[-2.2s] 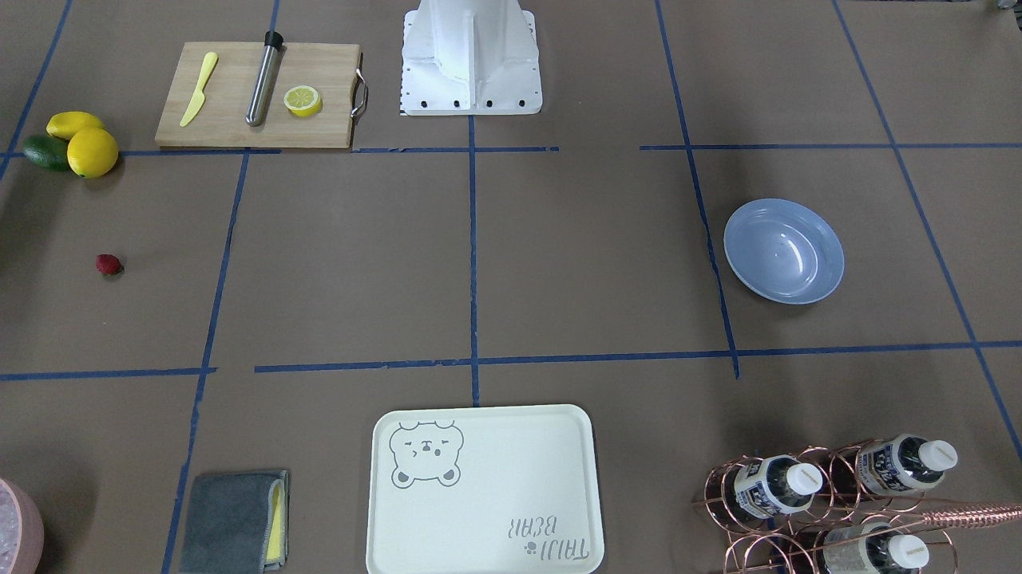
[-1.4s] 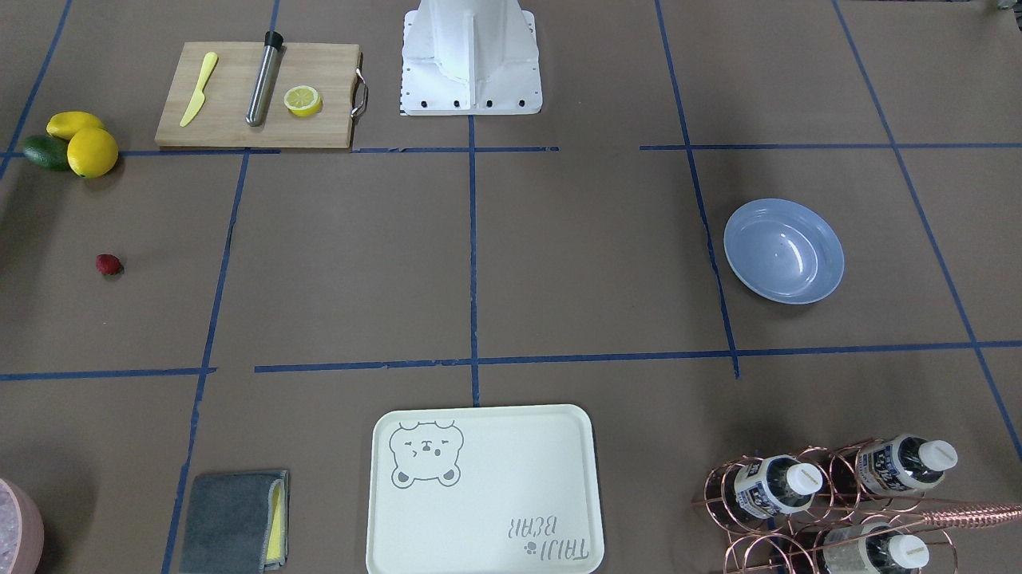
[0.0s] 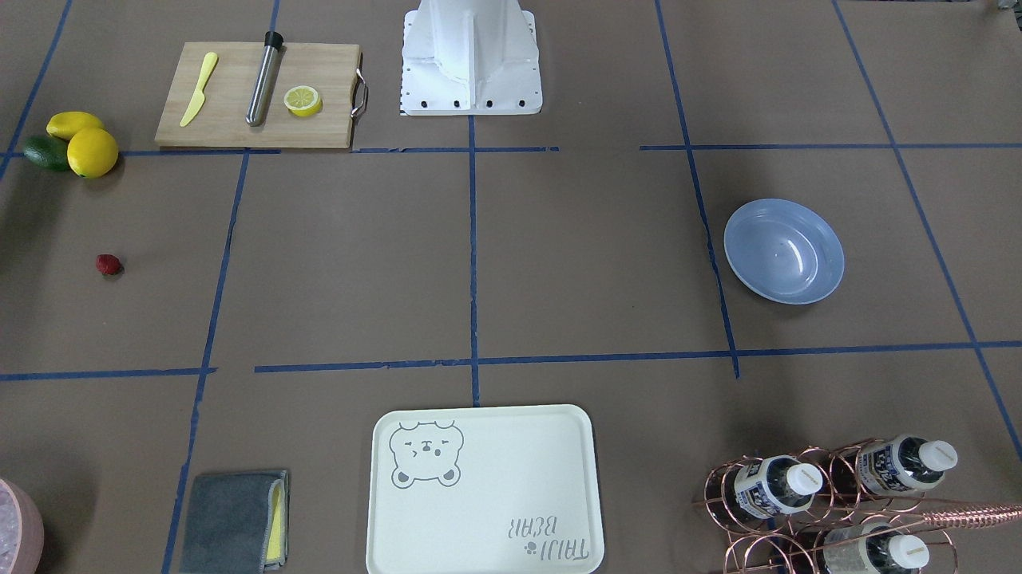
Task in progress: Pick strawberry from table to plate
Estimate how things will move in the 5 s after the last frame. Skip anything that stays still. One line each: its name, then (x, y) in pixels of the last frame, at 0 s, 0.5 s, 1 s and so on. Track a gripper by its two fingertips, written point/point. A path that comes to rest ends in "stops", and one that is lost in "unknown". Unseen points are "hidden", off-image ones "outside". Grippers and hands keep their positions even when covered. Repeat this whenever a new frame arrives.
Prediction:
light blue plate: (784, 250) (784, 250) (784, 250) (784, 250) (784, 250) (780, 250) (723, 252) (665, 254) (604, 253) (523, 240) (477, 232)
robot's left gripper: outside (972, 265)/(916, 239) (914, 250)/(876, 238) (878, 253)/(844, 243) (852, 252)/(827, 245) (846, 255)/(826, 249) (833, 254)/(829, 253) (788, 249)/(785, 248) (655, 262)/(652, 262) (557, 243)/(555, 243) (534, 239)/(531, 238)

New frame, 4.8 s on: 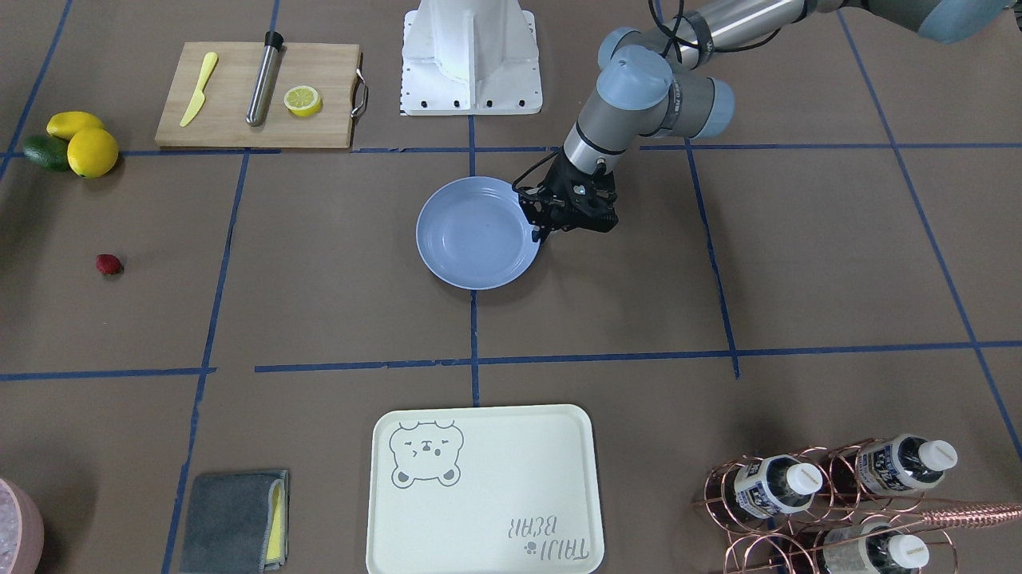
robot's left gripper: (538, 240)/(536, 239) (533, 238)/(531, 238) (543, 239)/(520, 234) (645, 267)/(590, 249) (875, 294)/(805, 283) outside/(1006, 263) outside outside stops
robot's right gripper: outside outside outside outside outside outside outside (83, 259)/(17, 273) (123, 255)/(63, 266) (130, 259)/(75, 268) (129, 263)/(75, 272)

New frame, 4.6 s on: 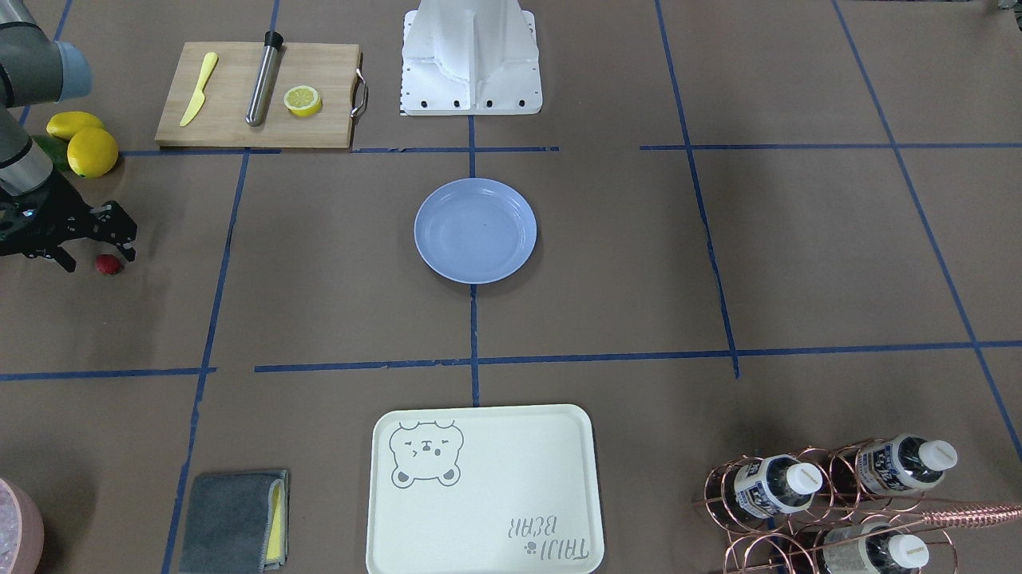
red strawberry: (109, 265) (109, 265) (112, 265) (124, 265) (137, 265) (255, 251) (381, 236) (466, 227) stops
robot's right gripper: (129, 260)/(74, 270) (129, 264)/(78, 272) (130, 266)/(88, 273) (123, 270)/(96, 274) (146, 270)/(125, 275) (281, 255)/(261, 258) (433, 228)/(413, 229) (479, 239)/(460, 237) stops

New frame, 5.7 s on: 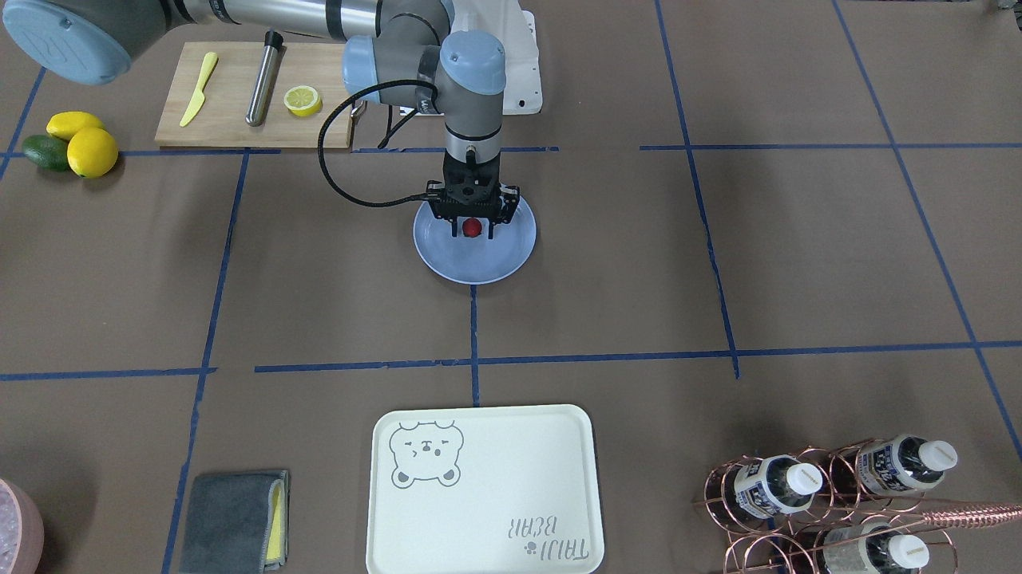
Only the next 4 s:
robot's right gripper: (492, 238)/(455, 235) (460, 258)/(401, 258) (217, 329)/(140, 344) outside outside outside stops

